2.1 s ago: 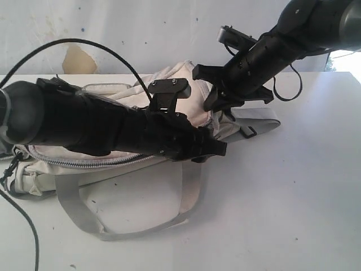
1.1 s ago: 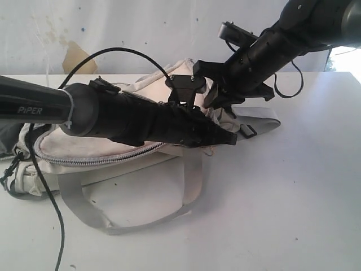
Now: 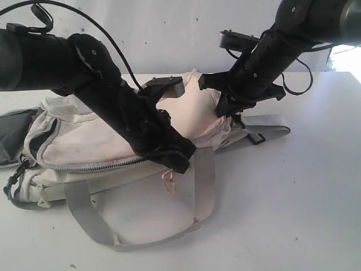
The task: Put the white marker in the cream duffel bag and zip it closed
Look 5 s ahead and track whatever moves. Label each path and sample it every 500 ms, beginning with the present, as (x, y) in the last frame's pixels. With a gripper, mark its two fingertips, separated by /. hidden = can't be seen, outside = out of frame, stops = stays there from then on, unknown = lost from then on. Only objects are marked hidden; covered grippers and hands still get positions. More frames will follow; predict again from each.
cream duffel bag: (122, 140) (128, 141) (134, 139) (141, 136) (146, 135) stops
robot's left gripper: (192, 173)/(192, 173) (129, 181)/(129, 181) (77, 158)/(77, 158) (60, 139)/(60, 139) (79, 132)/(79, 133) (84, 124)/(84, 124) (79, 125)/(80, 125) (90, 123)/(90, 123) (90, 122)/(90, 122) (95, 121)/(95, 121) (105, 113)/(105, 113)
robot's right gripper: (220, 114)/(223, 114) (230, 108)/(233, 108) (255, 99)/(258, 100) (255, 106)/(258, 106) (244, 95)/(276, 96) (209, 107)/(233, 102) (150, 131)/(168, 112) (135, 134)/(149, 114) (128, 135)/(141, 114) (118, 142)/(131, 123) (122, 135)/(130, 124)

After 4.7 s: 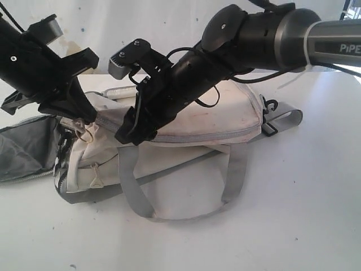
robot's left gripper: (96, 121)/(96, 121) (102, 116)/(102, 116) (76, 117)/(76, 117) (60, 99)/(60, 99) (65, 123)/(71, 124) (83, 131)/(98, 135) (86, 139)/(100, 146) (100, 141)/(115, 147) (102, 142)/(103, 142) (64, 121)/(65, 121) (58, 102)/(59, 103)
robot's right gripper: (118, 140)/(132, 121) (125, 132)/(127, 130) (131, 139)/(132, 137) (143, 147)/(144, 145) (143, 145)/(144, 143) (143, 143)/(144, 141) (143, 143)/(144, 141) (143, 142)/(144, 140) (143, 142)/(144, 140) (138, 139)/(139, 137) (148, 133)/(150, 131)

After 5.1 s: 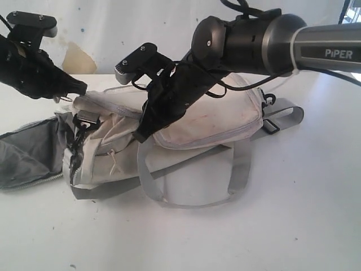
robot's left gripper: (59, 92)/(61, 92) (49, 75)/(50, 76) (29, 79)/(59, 88) (3, 77)/(42, 84) (26, 103)/(27, 103) (27, 105)/(27, 105) (11, 114)/(11, 114) outside outside outside outside
robot's right gripper: (151, 130)/(152, 128) (153, 126)/(154, 124) (151, 132)/(164, 119) (153, 140)/(181, 130) (214, 126)/(214, 126) (303, 128)/(303, 128) (324, 155)/(324, 155) (355, 144)/(355, 144) outside outside outside

